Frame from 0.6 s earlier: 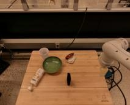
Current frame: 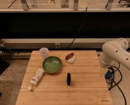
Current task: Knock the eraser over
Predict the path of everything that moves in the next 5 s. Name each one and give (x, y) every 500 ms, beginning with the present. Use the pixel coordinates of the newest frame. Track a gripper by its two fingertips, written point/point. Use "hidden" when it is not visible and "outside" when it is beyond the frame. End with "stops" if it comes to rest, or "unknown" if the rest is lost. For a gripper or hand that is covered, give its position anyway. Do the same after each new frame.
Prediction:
robot's right gripper: (101, 76)/(98, 61) (101, 76)/(98, 61) (101, 77)/(97, 62) (99, 79)/(95, 64) (96, 82)/(91, 67) (93, 84)/(88, 69) (90, 86)/(85, 70) (88, 86)/(83, 73) (84, 83)/(82, 78) (78, 82)/(78, 81) (73, 82)/(73, 81)

